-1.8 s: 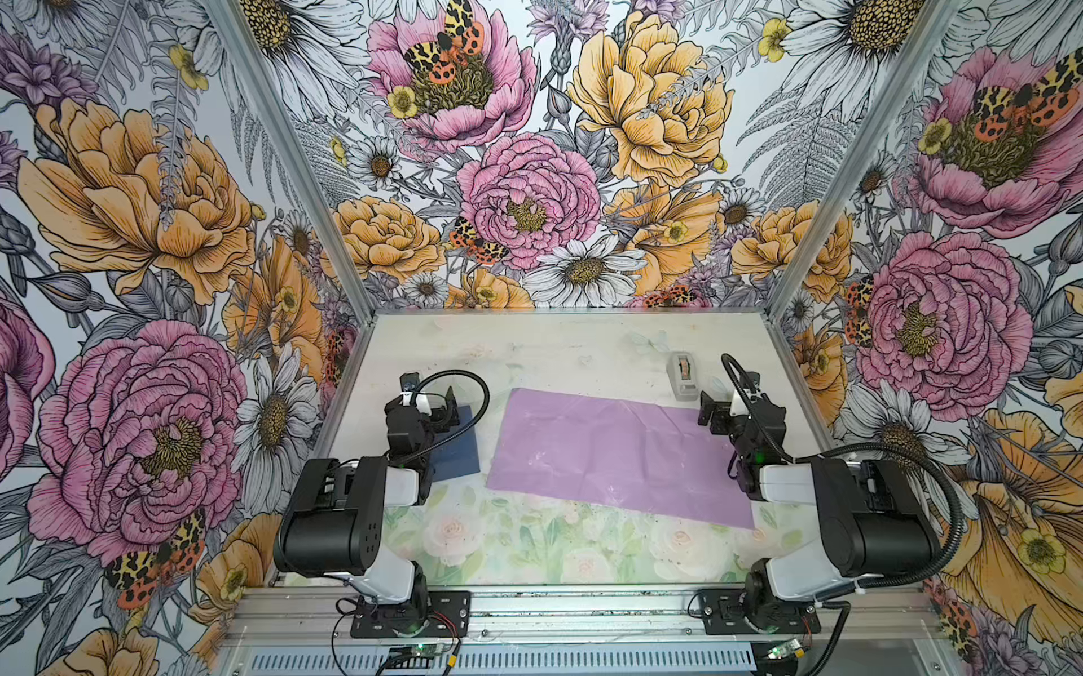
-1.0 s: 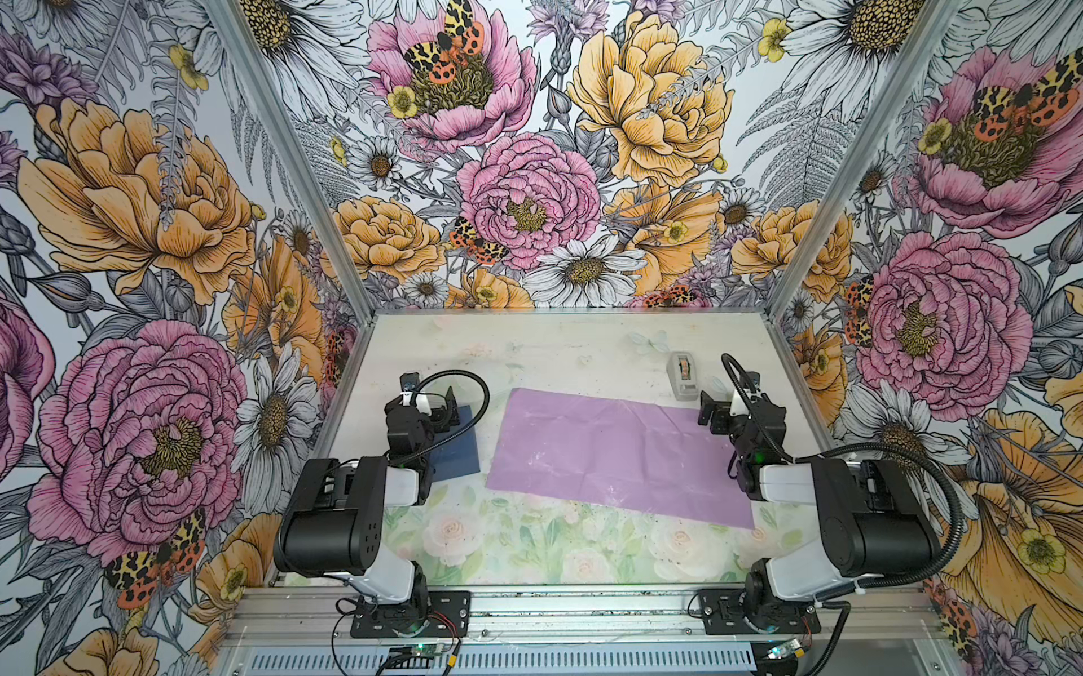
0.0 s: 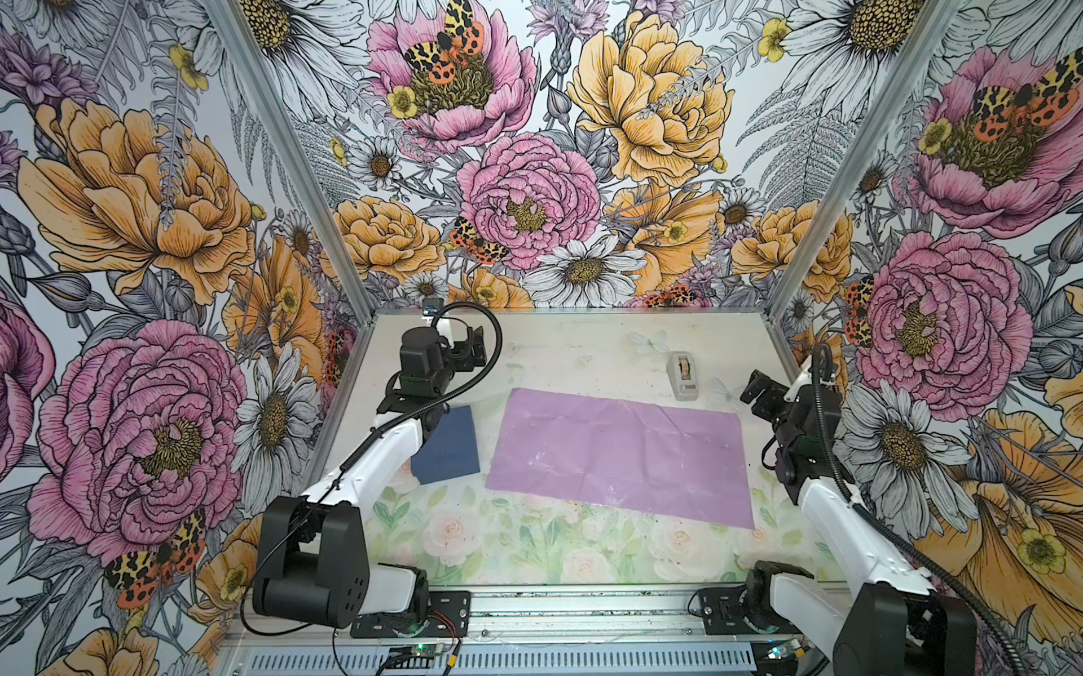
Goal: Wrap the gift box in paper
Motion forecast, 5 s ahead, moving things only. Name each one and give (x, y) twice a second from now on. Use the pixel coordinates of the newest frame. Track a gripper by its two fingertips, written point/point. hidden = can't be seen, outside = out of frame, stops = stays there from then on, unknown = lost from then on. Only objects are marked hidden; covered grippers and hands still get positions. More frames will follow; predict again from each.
robot's left gripper: (438, 331)/(482, 331) (460, 360)/(500, 356) (447, 360)/(485, 351) (446, 367)/(482, 355) (418, 387)/(451, 366) (380, 443)/(404, 414) (397, 447)/(415, 424) (405, 449)/(421, 431) (415, 450)/(427, 436) (414, 446)/(426, 434) (410, 436)/(422, 424)
robot's right gripper: (754, 374)/(796, 395) (735, 415)/(761, 438) (729, 412)/(753, 435) (708, 403)/(732, 423) (697, 384)/(720, 402) (582, 361)/(607, 368) (483, 417)/(506, 418) (465, 420)/(486, 421) (459, 431)/(475, 433) (459, 428)/(472, 429) (456, 416)/(468, 418)

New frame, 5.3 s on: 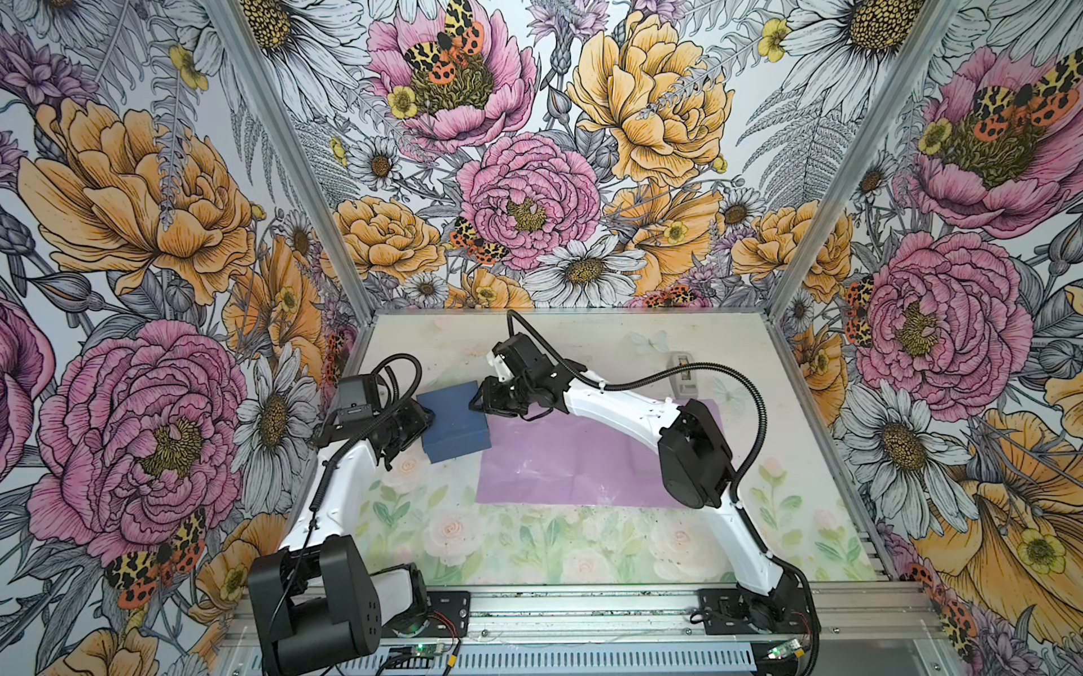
blue gift box: (454, 421) (503, 426) (565, 426) (595, 429) (602, 432) (603, 438) stops
robot's left gripper: (423, 425)/(435, 415) (472, 424)/(485, 416) (538, 412)/(551, 406) (569, 418)/(582, 413) (573, 421)/(586, 415) (573, 431)/(586, 425) (571, 433)/(588, 425) (564, 445)/(584, 434) (566, 451)/(586, 440) stops
robot's right gripper: (470, 406)/(482, 408) (520, 418)/(533, 421) (583, 428)/(596, 432) (617, 426)/(629, 432) (623, 427)/(635, 432) (625, 431)/(637, 436) (623, 430)/(641, 438) (647, 447)/(661, 457) (654, 467)/(665, 475) stops

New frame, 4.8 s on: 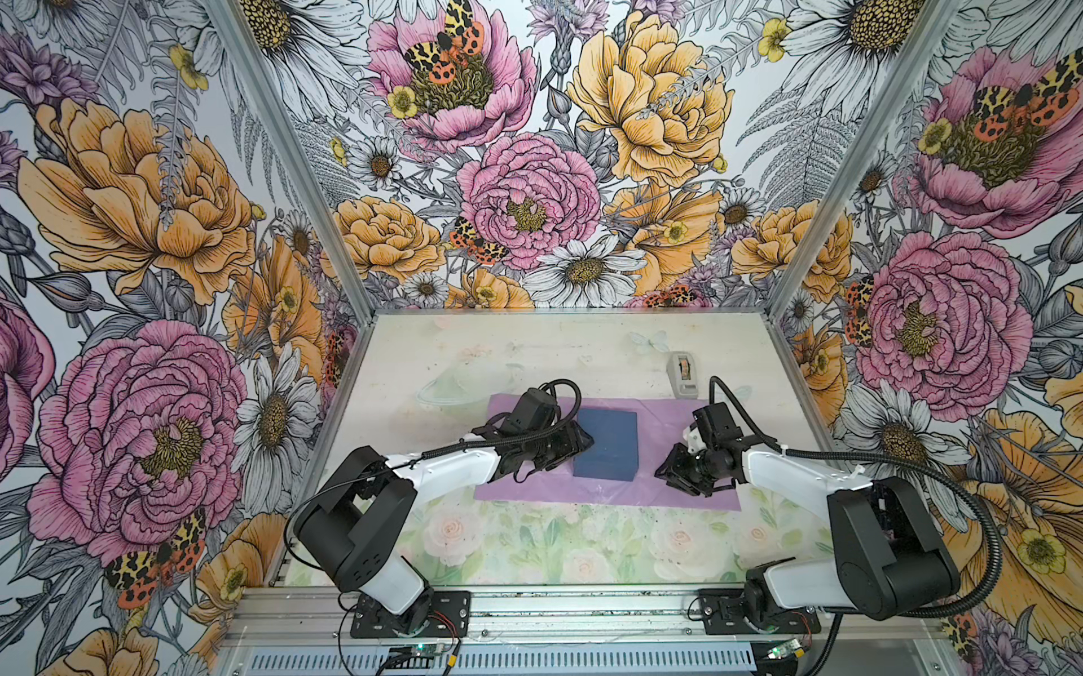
robot's left gripper: (574, 452)/(593, 442) (581, 424)/(601, 416) (603, 434)/(623, 431) (602, 433)/(622, 431) (603, 432)/(622, 430) (603, 432)/(622, 429) (603, 431)/(621, 428) (600, 429)/(618, 425) (598, 427)/(615, 423) stops
robot's right gripper: (657, 474)/(668, 482) (696, 436)/(711, 453) (726, 434)/(746, 452) (711, 443)/(731, 460) (705, 429)/(724, 444) (721, 468)/(749, 489) (699, 455)/(720, 477) (711, 453)/(736, 477) (713, 472)/(741, 499) (701, 467)/(723, 492) (721, 479)/(749, 508)

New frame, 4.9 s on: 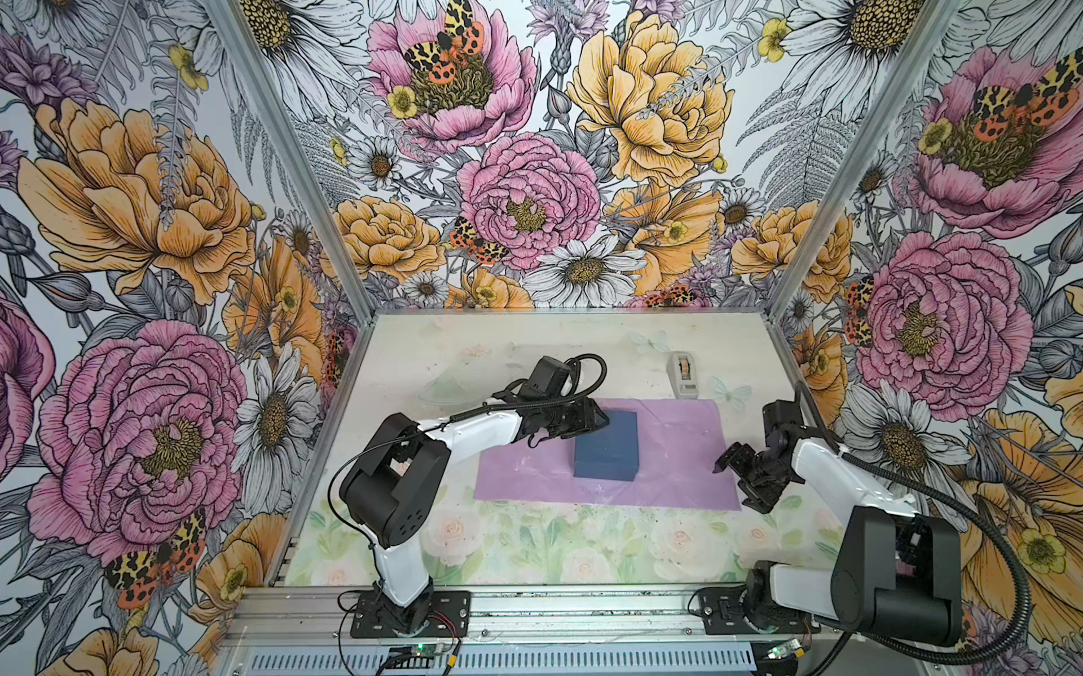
purple wrapping paper: (606, 451) (606, 451) (606, 451) (606, 451) (606, 451) (604, 450) (600, 447) (597, 446) (601, 446) (595, 445) (584, 444)
robot's right gripper: (716, 473)/(744, 502) (720, 484)/(745, 511) (703, 454)/(720, 478) (705, 424)/(722, 442) (708, 445)/(718, 454) (714, 448)/(714, 448) (695, 423)/(695, 423) (691, 430)/(698, 434) (697, 451)/(704, 455) (694, 445)/(694, 446) (665, 425)/(666, 425)

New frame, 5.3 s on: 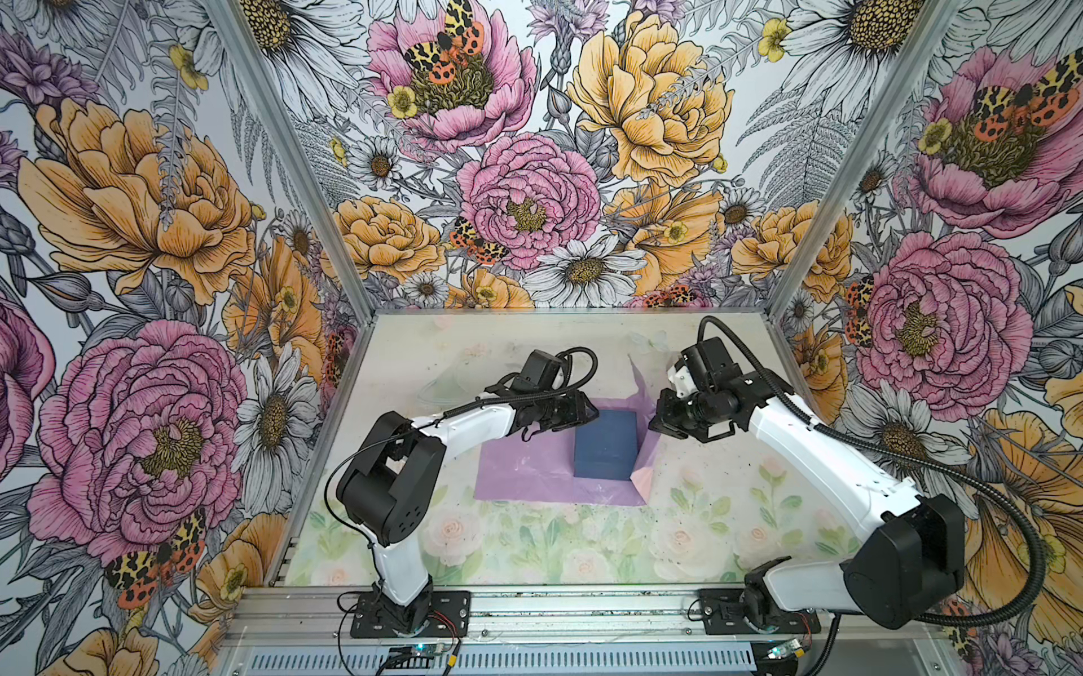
purple wrapping paper: (577, 444) (571, 444) (570, 444) (570, 444) (576, 445) (590, 447) (604, 450) stops
robot's left gripper: (581, 418)/(597, 414) (576, 385)/(591, 378) (602, 378)/(616, 370) (603, 389)/(618, 382) (611, 382)/(611, 382) (593, 380)/(594, 380) (601, 394)/(607, 392) (598, 416)/(605, 414) stops
robot's right gripper: (650, 426)/(650, 426) (626, 422)/(626, 422) (623, 424)/(623, 424) (620, 421)/(620, 421) (613, 417)/(624, 420) (637, 411)/(651, 416) (695, 426)/(711, 435) (731, 478)/(750, 497) (715, 482)/(730, 501) (704, 441)/(715, 458) (710, 447)/(714, 452)

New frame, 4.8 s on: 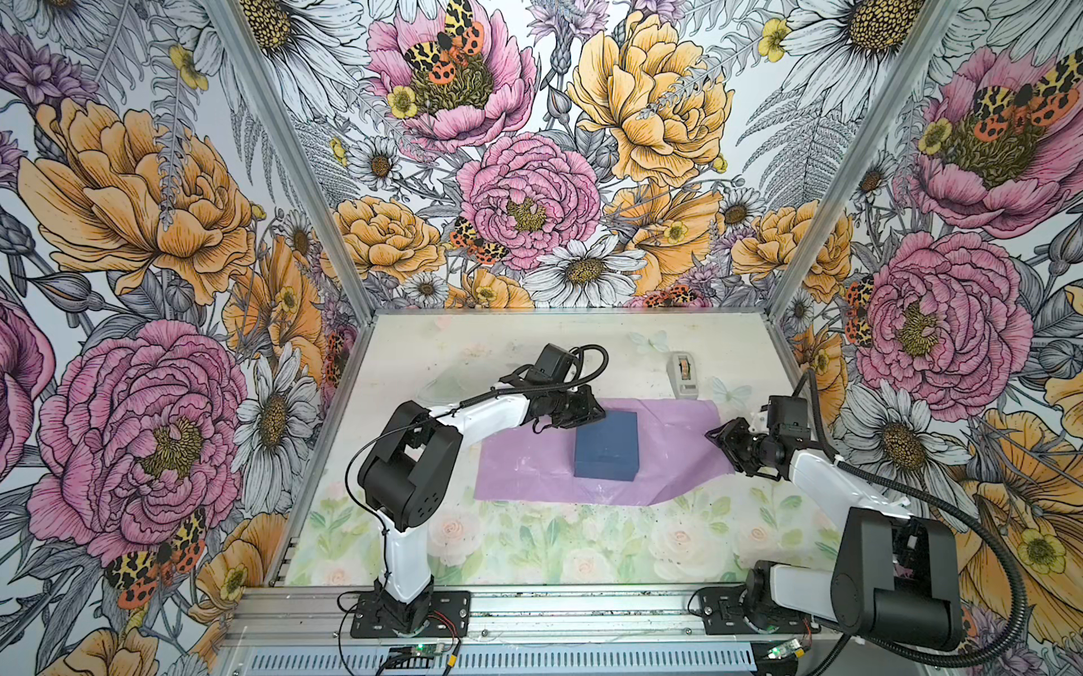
purple wrapping paper: (602, 448) (601, 448) (598, 447) (583, 445) (573, 444) (568, 444) stops
robot's left gripper: (598, 417)/(604, 414) (597, 416)/(604, 414) (596, 416)/(603, 413) (590, 395)/(603, 389) (598, 380)/(611, 373) (598, 393)/(611, 386) (608, 390)/(613, 388) (605, 394)/(605, 394) (593, 399)/(593, 398) (585, 407)/(585, 407) (540, 414)/(557, 404)
robot's right gripper: (707, 435)/(716, 448) (708, 448)/(710, 451) (706, 447)/(706, 447) (659, 418)/(659, 418) (615, 421)/(615, 421) (606, 424)/(606, 424) (602, 425)/(602, 425) (599, 421)/(610, 420) (630, 408)/(649, 413) (618, 429)/(638, 434) (620, 438)/(640, 441)

